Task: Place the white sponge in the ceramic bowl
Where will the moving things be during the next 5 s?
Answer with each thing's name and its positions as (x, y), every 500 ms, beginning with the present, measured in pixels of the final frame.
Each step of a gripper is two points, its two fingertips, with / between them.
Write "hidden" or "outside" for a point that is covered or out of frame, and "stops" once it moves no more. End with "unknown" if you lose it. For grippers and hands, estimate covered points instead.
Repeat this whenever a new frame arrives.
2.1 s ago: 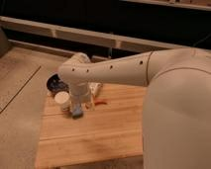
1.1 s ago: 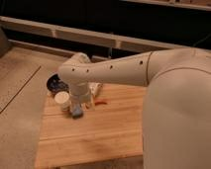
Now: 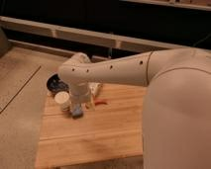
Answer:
robot's right gripper: (75, 113)/(95, 110) (74, 113)/(95, 110) (75, 113)/(95, 110) (70, 101)/(90, 97) (66, 97)/(85, 92) (65, 101)/(84, 99) (68, 103)/(86, 102) (66, 108)/(84, 104) (66, 118)/(84, 115) (66, 119)/(83, 115) (64, 118)/(80, 113)

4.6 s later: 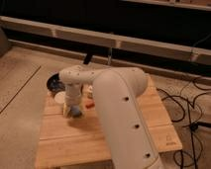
grey-blue sponge: (75, 109) (77, 107) (79, 104) (80, 105) (80, 104) (80, 104) (80, 104) (80, 104) (78, 104) (78, 103) (79, 100)
robot's right gripper: (66, 117)/(83, 113) (64, 119)/(81, 113) (68, 120)/(84, 113) (74, 115)/(90, 109) (74, 109)/(88, 102) (73, 109)/(87, 101) (76, 107)/(89, 99) (77, 106)/(90, 98) (79, 105)/(86, 100) (83, 100)/(84, 99) (83, 96)/(84, 95)

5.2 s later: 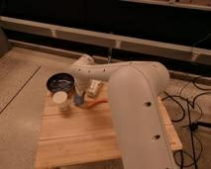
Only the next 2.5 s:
grey-blue sponge: (79, 99) (78, 94) (79, 91) (78, 82) (71, 81) (64, 80)
robot's right gripper: (83, 94)/(84, 93) (81, 90)/(82, 89) (83, 86)/(84, 85) (79, 73)/(80, 73) (70, 69)/(70, 68) (63, 74)/(65, 73)

